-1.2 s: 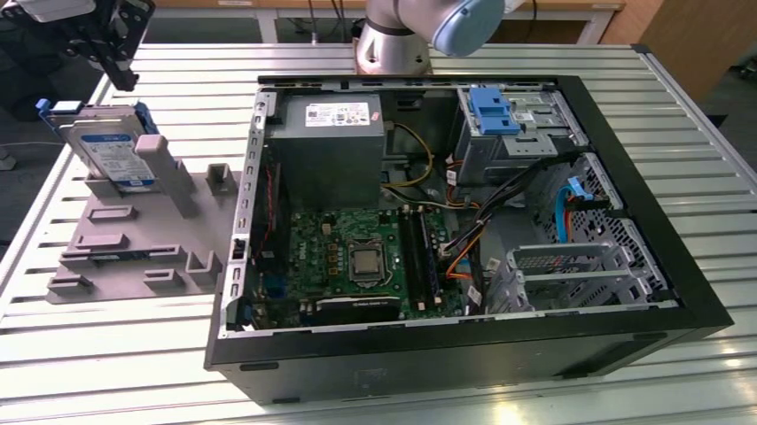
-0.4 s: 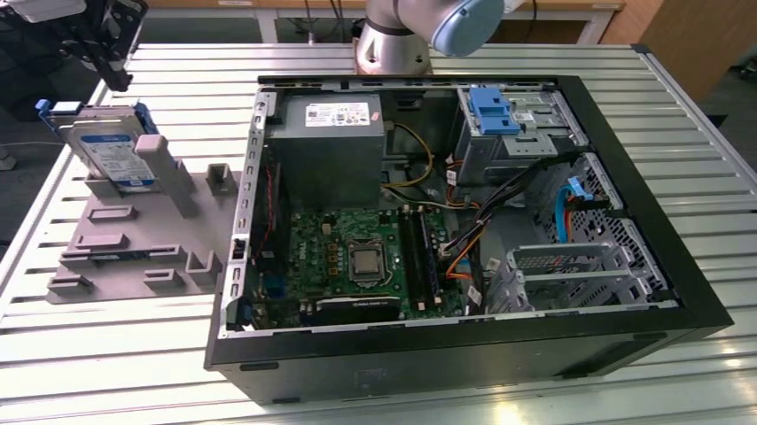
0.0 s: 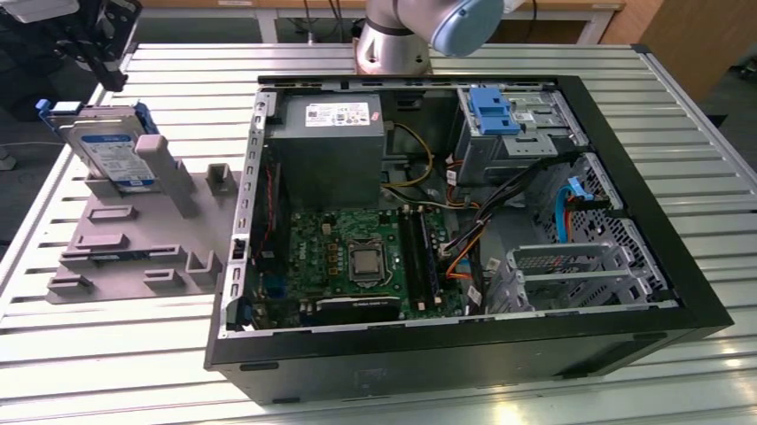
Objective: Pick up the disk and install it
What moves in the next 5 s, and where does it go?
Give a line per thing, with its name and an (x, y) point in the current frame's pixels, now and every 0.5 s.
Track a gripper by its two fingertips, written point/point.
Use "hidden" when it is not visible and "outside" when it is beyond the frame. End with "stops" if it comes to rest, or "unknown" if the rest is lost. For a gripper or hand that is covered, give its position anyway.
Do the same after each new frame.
gripper: (120, 89)/(120, 89) (111, 90)/(110, 90) (110, 90)/(110, 90) (105, 90)/(105, 90) (98, 92)/(98, 92) (98, 92)/(97, 92) (98, 92)/(97, 92) (95, 92)/(95, 92) (89, 92)/(88, 92) (79, 92)/(78, 92) (69, 91)/(69, 91)

